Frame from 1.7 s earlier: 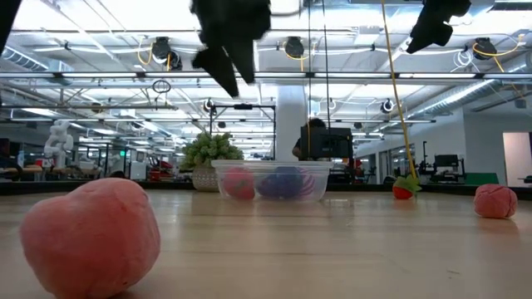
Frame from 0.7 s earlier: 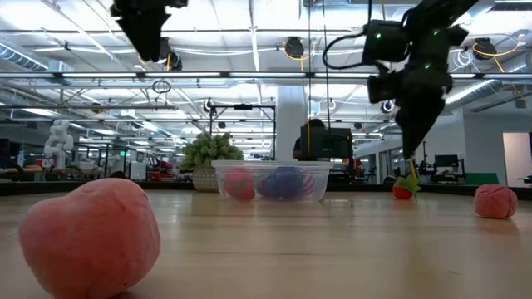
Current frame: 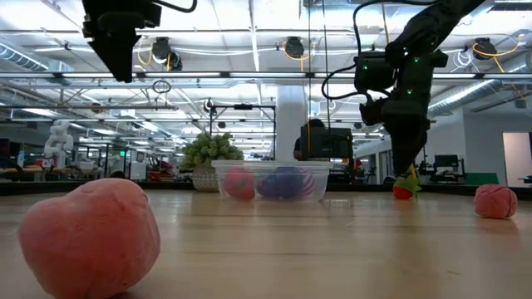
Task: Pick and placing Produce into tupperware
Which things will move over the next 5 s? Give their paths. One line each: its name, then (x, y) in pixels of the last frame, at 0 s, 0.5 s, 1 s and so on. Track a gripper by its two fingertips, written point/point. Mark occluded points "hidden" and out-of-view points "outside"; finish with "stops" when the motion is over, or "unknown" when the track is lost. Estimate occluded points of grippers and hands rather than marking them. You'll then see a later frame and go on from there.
red strawberry with green leaves: (405, 189) (405, 189) (405, 189) (405, 189) (404, 189) (371, 159) (332, 140) (312, 137) (311, 150) (311, 164) (311, 166)
robot's left gripper: (122, 82)/(129, 84) (129, 81)/(136, 83) (133, 81)/(140, 82) (133, 81)/(140, 82) (133, 81)/(141, 82) (139, 80)/(147, 80) (139, 80)/(147, 80) (131, 81)/(138, 82) stops
robot's right gripper: (400, 163)/(404, 169) (403, 167)/(408, 173) (399, 175)/(404, 183) (409, 195)/(414, 202) (404, 189)/(406, 194) (374, 160)/(376, 165) (318, 96)/(318, 105) (314, 143)/(313, 148) (309, 155)/(308, 160) (305, 154)/(302, 159) (303, 153)/(301, 158)

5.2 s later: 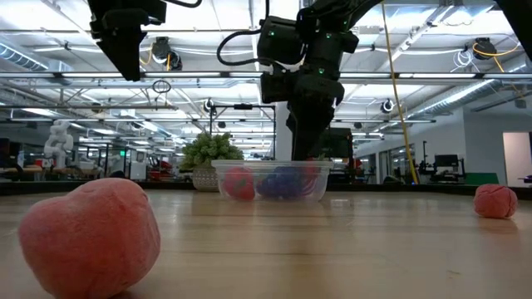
wrinkled pink toy fruit: (495, 202) (495, 202) (495, 202) (495, 202) (495, 202) (495, 202) (491, 202) (481, 201) (473, 200) (430, 154) (359, 98)
robot's left gripper: (132, 81)/(138, 82) (133, 81)/(140, 82) (149, 67)/(154, 59) (141, 61)/(146, 48) (140, 61)/(147, 48) (140, 61)/(146, 49) (139, 62)/(146, 49) (139, 62)/(146, 49) stops
robot's right gripper: (303, 153)/(301, 158) (279, 80)/(276, 87) outside/(381, 1) outside/(504, 79) (506, 110)/(487, 132) (515, 132)/(494, 154) (509, 172)/(486, 186) (491, 171)/(469, 185) (487, 176)/(470, 186) (486, 169)/(474, 175) (352, 74)/(346, 81)

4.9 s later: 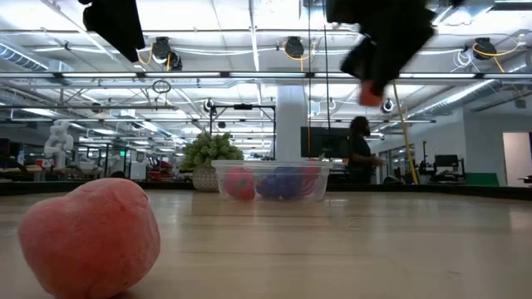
red strawberry with green leaves: (312, 169) (311, 179) (311, 185) stops
wrinkled pink toy fruit: (371, 93) (312, 118) (279, 139) (281, 148) (277, 149) (268, 158) (255, 173) stops
robot's left gripper: (139, 62)/(144, 50) (128, 70)/(133, 64) (131, 70)/(136, 65) (131, 70)/(137, 64) (131, 69)/(137, 64) (131, 69)/(137, 64) (131, 69)/(137, 64) (135, 63)/(138, 56) (174, 73)/(161, 36) (166, 96)/(139, 17) (181, 68)/outside
robot's right gripper: (381, 81)/(373, 89) (292, 122)/(288, 125) (287, 135)/(284, 137) (289, 146)/(287, 147) (284, 143)/(280, 144) (283, 143)/(280, 144) (287, 141)/(279, 143) (300, 40)/(294, 52) outside outside outside

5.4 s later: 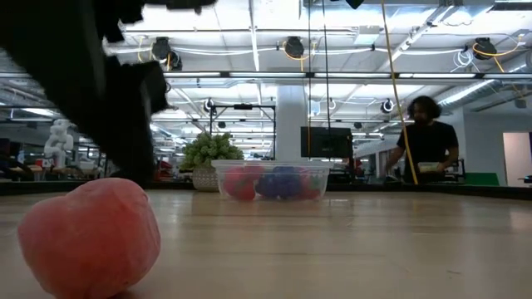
pink plush peach: (90, 238) (90, 238) (90, 238) (125, 177) (159, 116) (198, 89) (231, 111) (244, 135) (247, 152) (245, 156) (245, 157)
robot's left gripper: (148, 163)/(86, 82) (121, 256)/outside (148, 254)/(69, 228) (134, 254)/(101, 247) (133, 173)/(123, 163) (205, 96)/(207, 91) (236, 114)/(239, 112) (246, 139)/(250, 137) (250, 157)/(254, 156) stops
robot's right gripper: outside outside outside outside outside outside/(332, 1) (339, 27)/(332, 35) (337, 50)/(334, 55) (338, 54)/(336, 59) stops

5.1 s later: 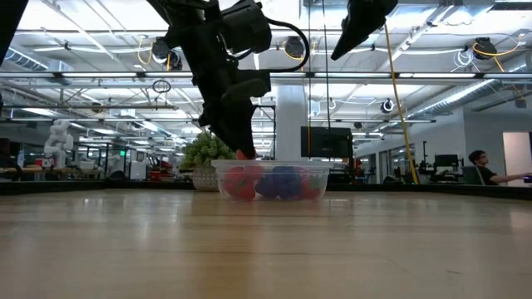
pink plush peach: (245, 157) (241, 169) (238, 177) stops
robot's left gripper: (248, 158)/(252, 157) (245, 161)/(255, 159) (245, 127)/(254, 121) (183, 8)/outside outside (115, 1)/outside (124, 44)/(111, 20) (115, 43)/(100, 19) (122, 67)/(106, 46) (125, 82)/(109, 63) (129, 78)/(115, 61)
robot's right gripper: (339, 54)/(336, 59) (339, 54)/(337, 59) (339, 54)/(337, 59) (329, 40)/(328, 44) outside outside (417, 2)/(409, 17) outside/(460, 8) outside/(455, 11) (449, 17)/(435, 35) (428, 53)/(418, 67)

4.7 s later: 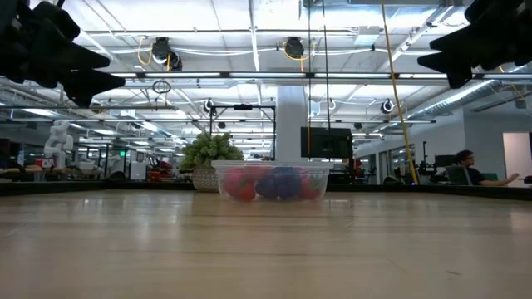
robot's left gripper: (125, 82)/(109, 64) (132, 85)/(120, 68) (140, 97)/(131, 82) (142, 96)/(130, 79) (146, 98)/(138, 85) (152, 76)/(145, 58) (142, 35)/(129, 16) (136, 66)/(125, 51) (137, 87)/(127, 73) (138, 90)/(127, 78) (138, 90)/(128, 78)
robot's right gripper: (435, 37)/(423, 53) (421, 64)/(412, 78) (413, 82)/(407, 93) (420, 89)/(411, 100) (421, 88)/(412, 99) (421, 89)/(412, 99) (421, 89)/(411, 99) (425, 87)/(413, 98) (420, 79)/(408, 90) (427, 74)/(411, 85) (439, 52)/(418, 65)

